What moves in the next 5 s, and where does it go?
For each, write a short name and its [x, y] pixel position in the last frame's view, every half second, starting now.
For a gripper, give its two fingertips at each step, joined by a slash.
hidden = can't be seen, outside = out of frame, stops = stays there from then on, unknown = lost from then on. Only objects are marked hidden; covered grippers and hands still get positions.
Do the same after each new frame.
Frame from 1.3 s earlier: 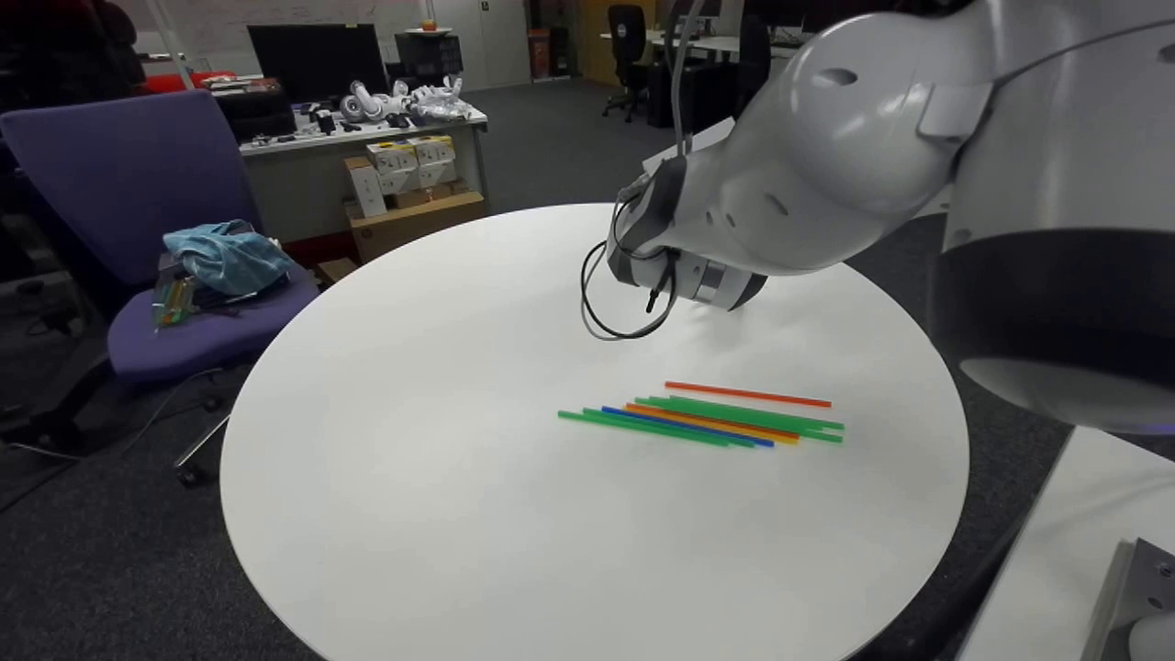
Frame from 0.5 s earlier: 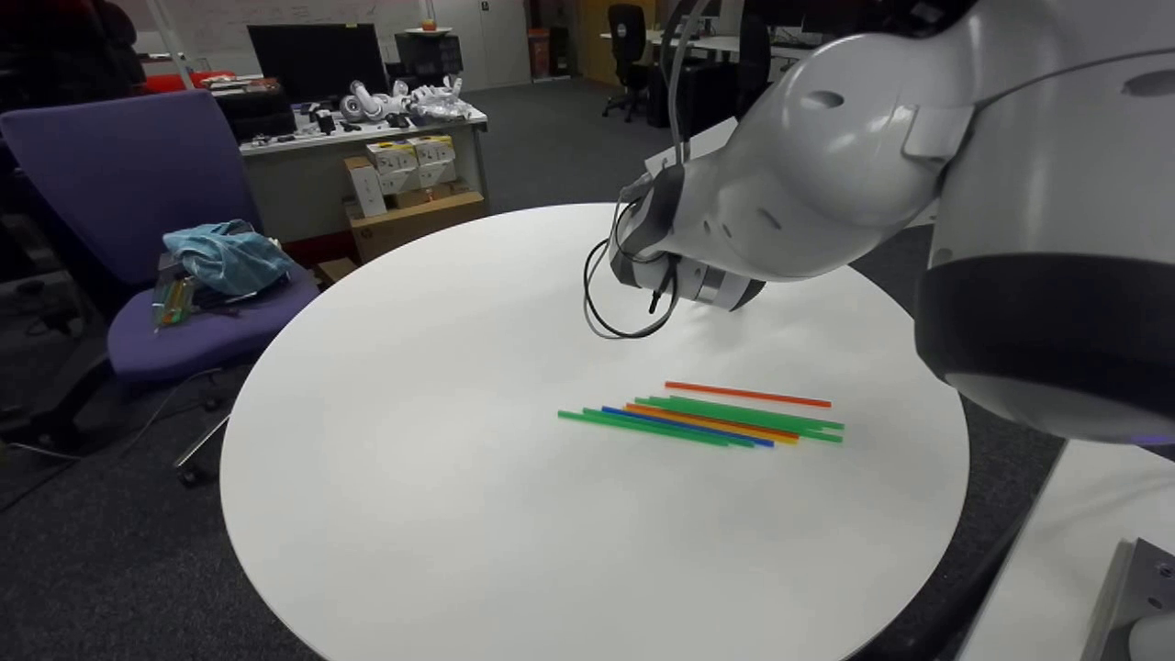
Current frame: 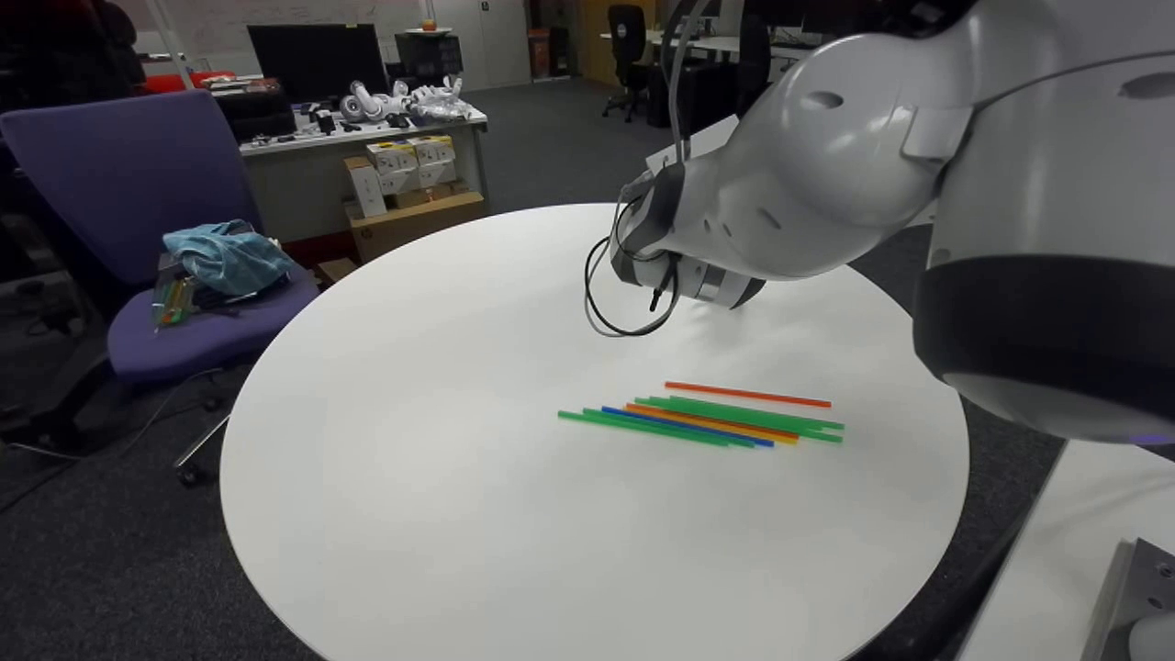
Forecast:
green straw: hidden hidden hidden hidden [718, 198] [720, 221] [725, 255] [738, 302] [739, 318] [735, 337] [734, 342]
gripper: [701, 217]/[716, 209] [709, 214]/[710, 214] [712, 201]/[713, 201] [717, 182]/[718, 182] [707, 172]/[707, 171] [711, 134]/[711, 134] [693, 207]/[693, 206] [695, 275]/[695, 274] [701, 300]/[702, 299] [692, 309]/[701, 288] [686, 304]/[704, 272]

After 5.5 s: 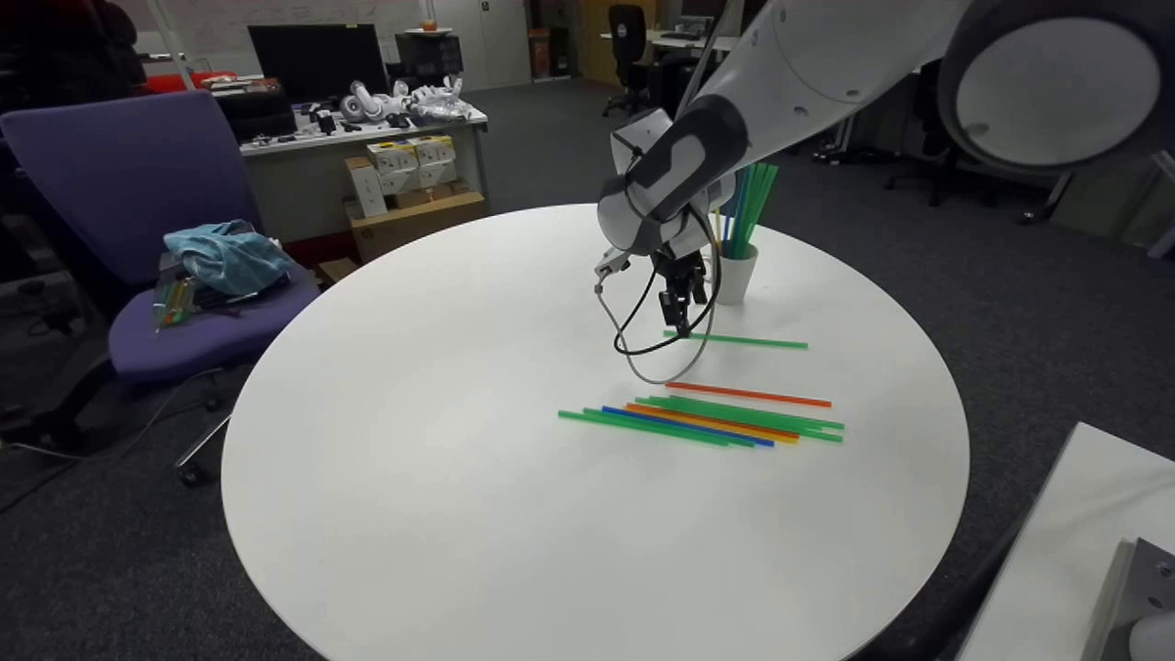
green straw: [734, 342] [734, 342] [734, 342] [734, 342] [734, 342] [734, 342] [734, 343] [732, 350] [728, 362] [731, 371] [734, 381]
gripper: [688, 335]/[701, 303] [680, 342]/[686, 310] [678, 346]/[684, 314] [676, 352]/[684, 321] [702, 349]/[713, 322] [716, 351]/[729, 327] [712, 363]/[725, 341] [705, 375]/[717, 352] [698, 392]/[708, 371] [704, 398]/[714, 381] [719, 407]/[726, 390]

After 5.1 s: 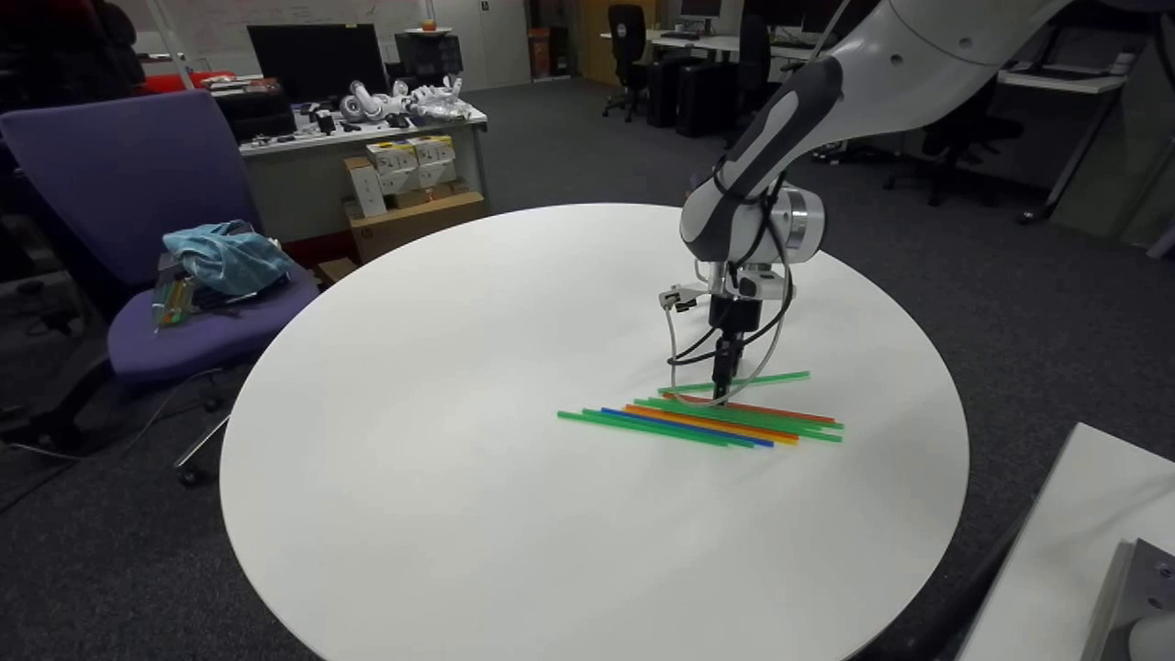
gripper: [721, 407]/[728, 391] [734, 403]/[737, 387] [749, 398]/[748, 382] [754, 390]/[753, 372] [763, 387]/[763, 369] [781, 391]/[782, 373] [786, 401]/[785, 383] [782, 419]/[778, 399] [779, 436]/[772, 414] [787, 424]/[777, 400] [838, 414]/[821, 388]

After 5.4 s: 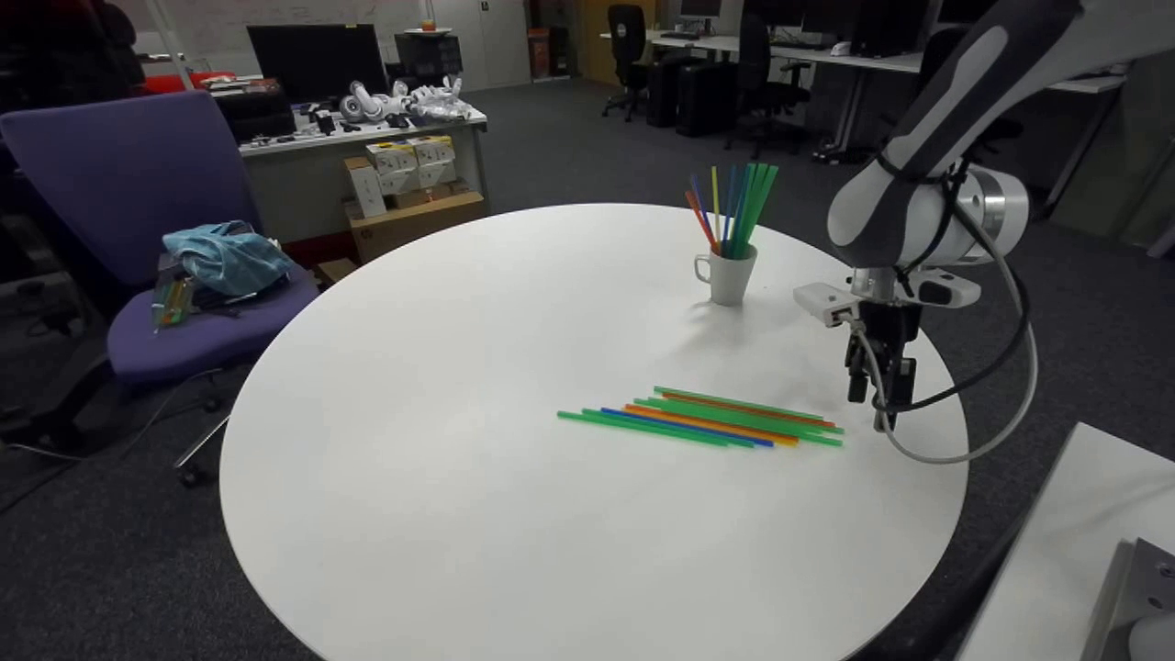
gripper: [883, 430]/[856, 402] [894, 455]/[860, 428] [891, 466]/[858, 438] [885, 466]/[853, 438] [873, 464]/[842, 435] [861, 468]/[832, 438] [862, 462]/[831, 432] [875, 444]/[843, 416] [871, 438]/[841, 411] [854, 438]/[828, 411] [844, 442]/[818, 414]

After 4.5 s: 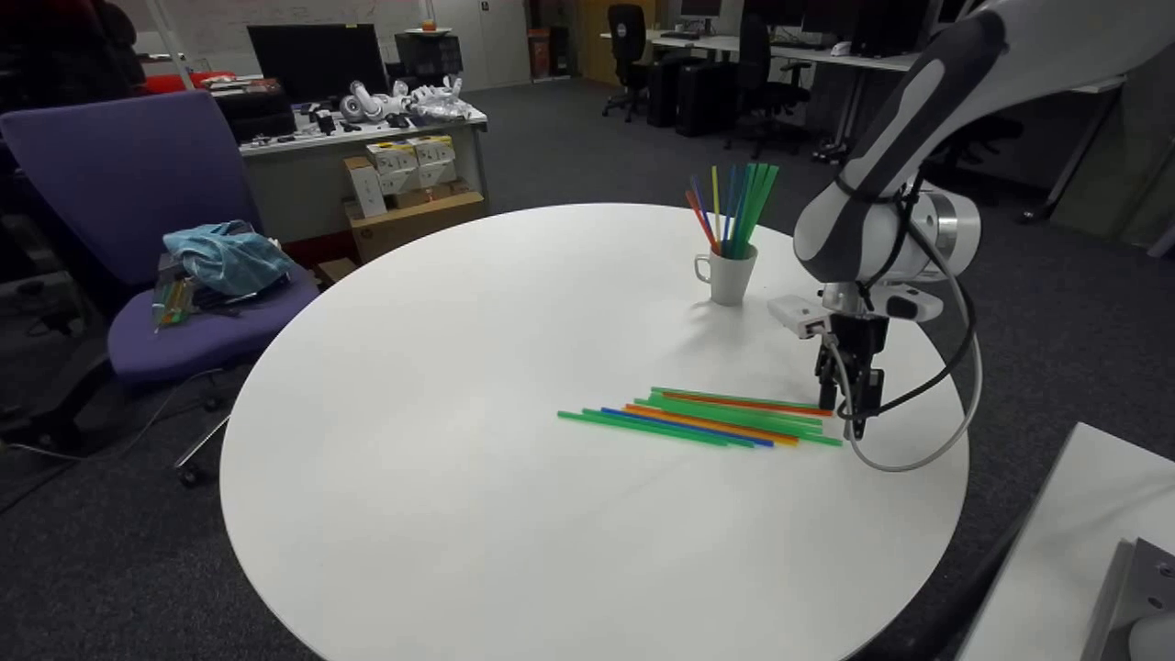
green straw: [734, 398] [724, 398] [716, 398] [708, 398] stops
gripper: [853, 439]/[827, 411] [843, 442]/[818, 414] [838, 446]/[811, 418] [824, 450]/[798, 420] [812, 453]/[788, 422] [815, 443]/[791, 413] [837, 427]/[811, 396] [879, 452]/[844, 421] [883, 461]/[846, 431] [877, 462]/[840, 431] [856, 461]/[822, 430]

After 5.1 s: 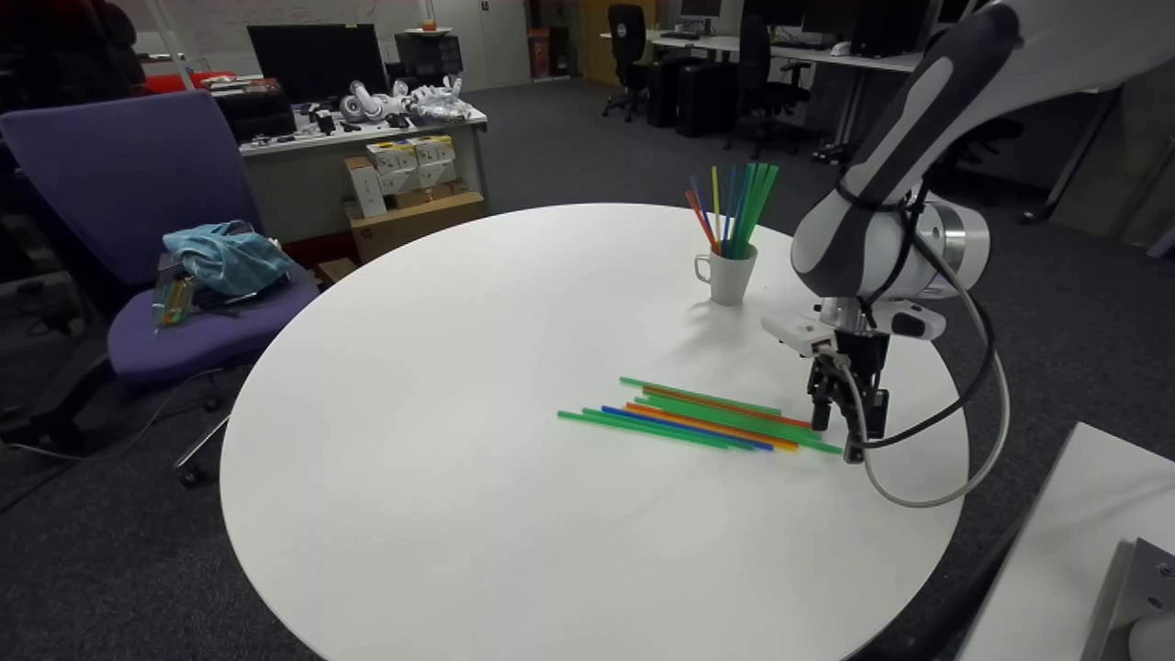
gripper: [852, 462]/[819, 431] [836, 462]/[806, 432] [840, 460]/[808, 430] [886, 453]/[849, 424] [926, 481]/[877, 453] [911, 486]/[863, 457] [878, 478]/[837, 449] [864, 472]/[828, 443] [873, 478]/[834, 449] [875, 480]/[837, 451] [865, 483]/[829, 454]

